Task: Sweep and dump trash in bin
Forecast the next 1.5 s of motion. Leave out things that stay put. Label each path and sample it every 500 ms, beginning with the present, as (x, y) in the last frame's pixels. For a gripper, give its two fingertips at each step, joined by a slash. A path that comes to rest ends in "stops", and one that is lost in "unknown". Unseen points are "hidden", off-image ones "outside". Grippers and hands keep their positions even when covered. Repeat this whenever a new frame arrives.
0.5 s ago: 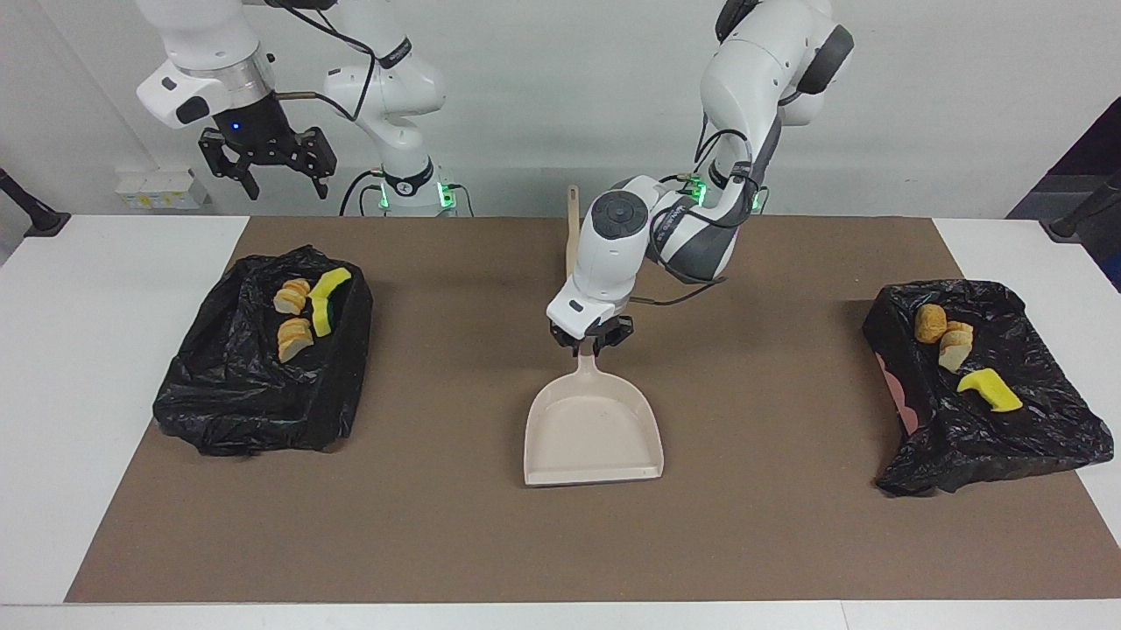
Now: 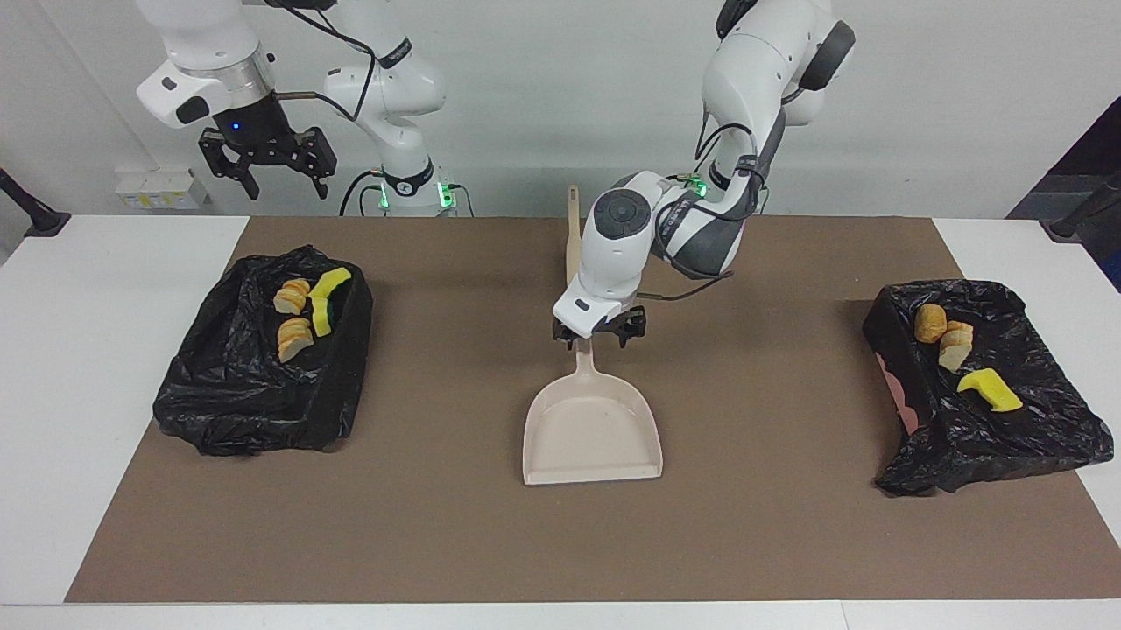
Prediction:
robot's left gripper: (572, 348)/(617, 346) (659, 316)/(713, 314) (764, 241)/(825, 243) (836, 185)/(901, 192)

